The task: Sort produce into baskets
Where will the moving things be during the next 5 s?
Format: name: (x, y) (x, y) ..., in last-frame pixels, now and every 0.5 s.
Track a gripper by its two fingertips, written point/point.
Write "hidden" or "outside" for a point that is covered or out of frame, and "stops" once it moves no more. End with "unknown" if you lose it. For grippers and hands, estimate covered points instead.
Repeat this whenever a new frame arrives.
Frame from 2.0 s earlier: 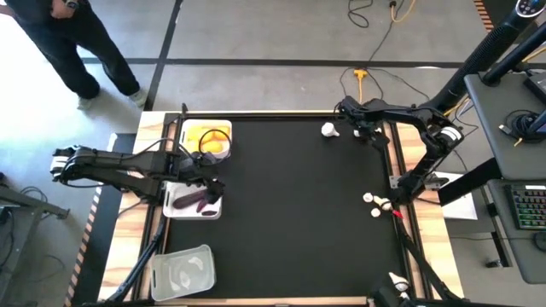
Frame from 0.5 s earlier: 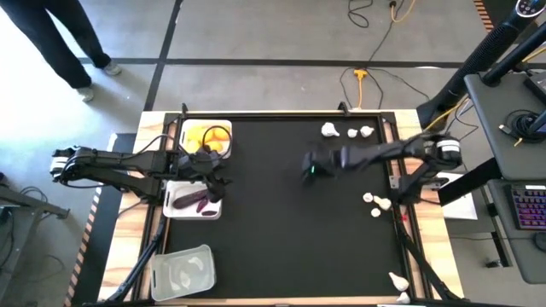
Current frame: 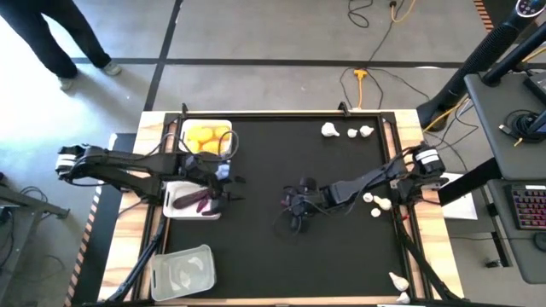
small purple eggplant: (285, 198) (282, 197) hidden hidden hidden hidden hidden (192, 210) stops
small round garlic bulb: (368, 197) (368, 197) (368, 197) (368, 197) (368, 197) (368, 197) (368, 197) (368, 197) (363, 198) (357, 199) (340, 201)
left gripper: (246, 181)/(244, 199) (271, 187)/(273, 201) (281, 190)/(280, 203) (287, 192)/(283, 203) (272, 190)/(268, 199) (242, 189)/(239, 198) (221, 196)/(217, 206) (200, 204)/(195, 213) (210, 196)/(204, 208) (227, 185)/(221, 200) (241, 182)/(235, 199)
right gripper: (286, 204)/(282, 194) (301, 207)/(296, 189) (326, 185)/(325, 172) (340, 171)/(342, 162) (335, 173)/(337, 165) (334, 178)/(336, 169) (343, 183)/(345, 172) (351, 188)/(353, 174) (354, 195)/(354, 182) (355, 202)/(354, 191) (346, 201)/(344, 189)

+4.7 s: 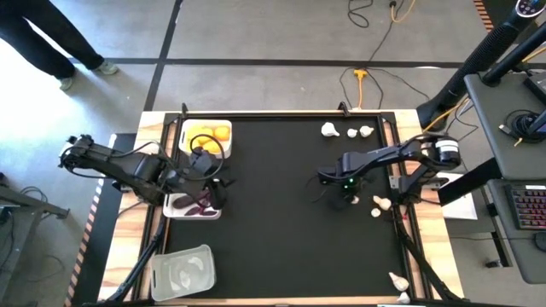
small round garlic bulb: (354, 200) (330, 202) (307, 204) (283, 206) (283, 206) hidden hidden hidden hidden hidden (183, 266)
left gripper: (235, 180)/(228, 197) (246, 183)/(240, 200) (257, 186)/(252, 204) (268, 188)/(264, 207) (282, 197)/(278, 214) (285, 201)/(282, 211) (273, 205)/(270, 214) (207, 255)/(200, 261) (204, 253)/(194, 259) (200, 250)/(187, 258) (196, 248)/(180, 256)
right gripper: (355, 205)/(353, 194) (340, 198)/(338, 185) (324, 192)/(323, 176) (309, 186)/(308, 167) (334, 191)/(335, 177) (335, 189)/(339, 178) (334, 189)/(339, 177) (335, 191)/(335, 177) (342, 195)/(342, 180) (349, 198)/(348, 183) (356, 202)/(354, 187)

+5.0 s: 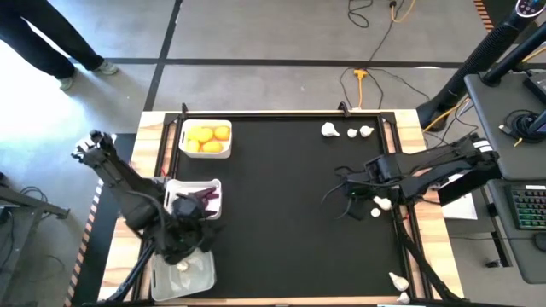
left gripper: (196, 248)/(180, 256) (205, 240)/(190, 250) (207, 239)/(192, 249) (207, 239)/(192, 249) (207, 239)/(192, 249) (207, 238)/(191, 248) (206, 238)/(191, 248) (205, 236)/(189, 246) (201, 235)/(185, 245) (195, 233)/(180, 244) (190, 232)/(175, 242)
right gripper: (356, 202)/(354, 187) (356, 202)/(355, 187) (358, 204)/(356, 189) (365, 206)/(361, 191) (373, 208)/(369, 194) (372, 207)/(370, 192) (373, 206)/(377, 194) (371, 206)/(375, 196) (348, 205)/(349, 197) (313, 204)/(310, 197) (277, 203)/(270, 198)

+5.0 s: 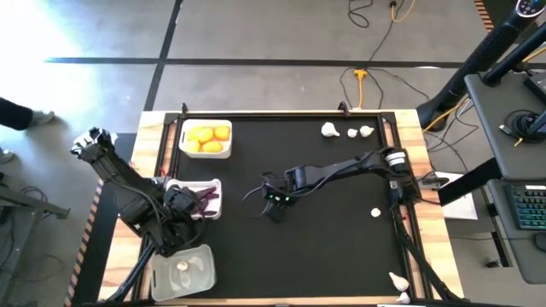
large garlic bulb: (329, 130) (329, 130) (329, 130) (330, 134) (299, 166) hidden hidden hidden (279, 177) stops
left gripper: (190, 232)/(175, 242) (197, 220)/(183, 232) (204, 208)/(192, 222) (207, 203)/(195, 217) (207, 203)/(195, 217) (207, 202)/(195, 217) (213, 194)/(203, 211) (220, 185)/(212, 203) (225, 177)/(219, 197) (222, 175)/(216, 194) (218, 174)/(212, 192)
right gripper: (277, 203)/(270, 198) (297, 173)/(297, 167) (317, 144)/(323, 136) (326, 137)/(334, 129) (295, 170)/(302, 161) (279, 180)/(285, 171) (299, 167)/(305, 158) (326, 150)/(333, 142) (346, 136)/(353, 129) (336, 135)/(343, 128) (326, 135)/(332, 128)

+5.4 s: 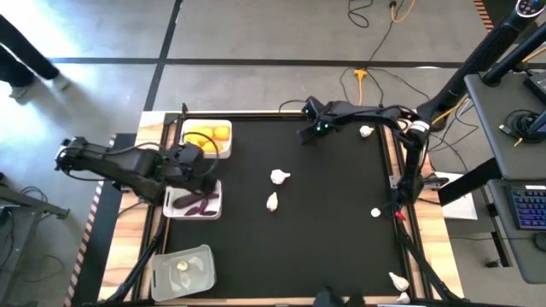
medium garlic bulb: (367, 131) (367, 131) (367, 131) (367, 131) (367, 131) (360, 135) (344, 143) hidden hidden hidden (299, 177)
left gripper: (215, 172)/(210, 190) (214, 180)/(206, 196) (229, 170)/(229, 182) (241, 153)/(249, 162) (260, 147)/(269, 155) (274, 151)/(282, 161) (273, 153)/(279, 165) (269, 169)/(274, 185) (263, 189)/(268, 207) (261, 196)/(266, 214) (265, 198)/(268, 216)
right gripper: (318, 134)/(324, 127) (294, 189)/(295, 180) (293, 186)/(294, 172) (314, 155)/(318, 142) (348, 130)/(357, 120) (355, 137)/(364, 129) (340, 146)/(347, 138) (315, 166)/(319, 156) (299, 183)/(301, 171) (317, 193)/(317, 178) (354, 212)/(349, 198)

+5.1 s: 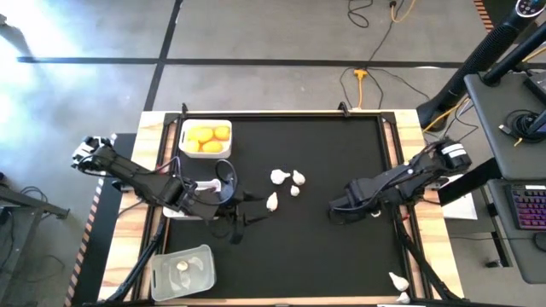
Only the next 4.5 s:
small round garlic bulb: (375, 212) (375, 212) (351, 211) hidden hidden (290, 201) stops
left gripper: (265, 198)/(269, 216) (263, 198)/(266, 217) (262, 200)/(264, 220) (244, 207)/(247, 226) (245, 205)/(250, 224) (257, 204)/(261, 222) (257, 205)/(261, 224) (258, 206)/(261, 225) (253, 209)/(257, 228) (252, 212)/(255, 231)
right gripper: (362, 216)/(356, 202) (375, 217)/(371, 207) (352, 214)/(348, 206) (294, 207)/(292, 198) (311, 222)/(307, 210) (349, 251)/(343, 240) (370, 267)/(370, 257) (392, 283)/(397, 274) (385, 288)/(391, 280) (311, 240)/(305, 231)

